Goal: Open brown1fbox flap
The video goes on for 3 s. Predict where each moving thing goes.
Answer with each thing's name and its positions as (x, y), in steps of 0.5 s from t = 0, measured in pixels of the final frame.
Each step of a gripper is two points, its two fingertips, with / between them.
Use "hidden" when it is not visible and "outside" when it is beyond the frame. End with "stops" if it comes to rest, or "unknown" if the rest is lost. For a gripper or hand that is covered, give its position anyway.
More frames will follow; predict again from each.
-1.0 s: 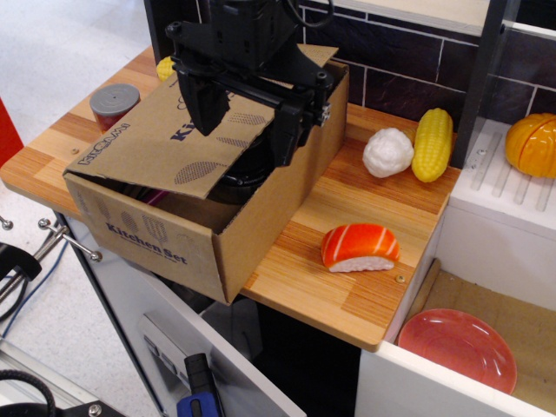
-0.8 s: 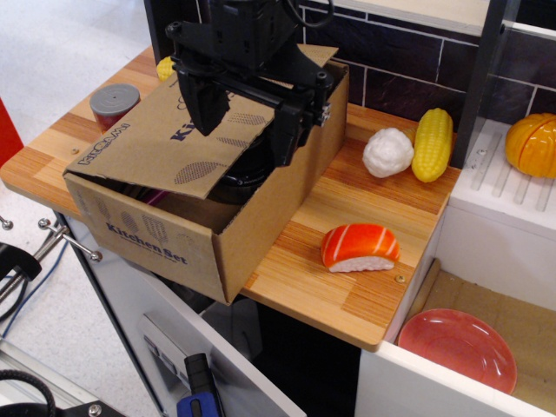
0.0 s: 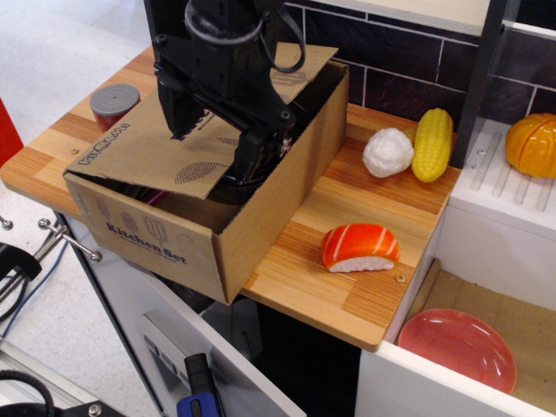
brown cardboard box flap: (205, 116) (205, 116) (202, 109) (176, 87) (142, 65) (122, 61) (103, 57)
black robot gripper: (178, 138)/(241, 182) (179, 132)/(228, 183) (169, 112)/(211, 177) (140, 53)/(176, 123) (139, 4)/(139, 73) outside outside

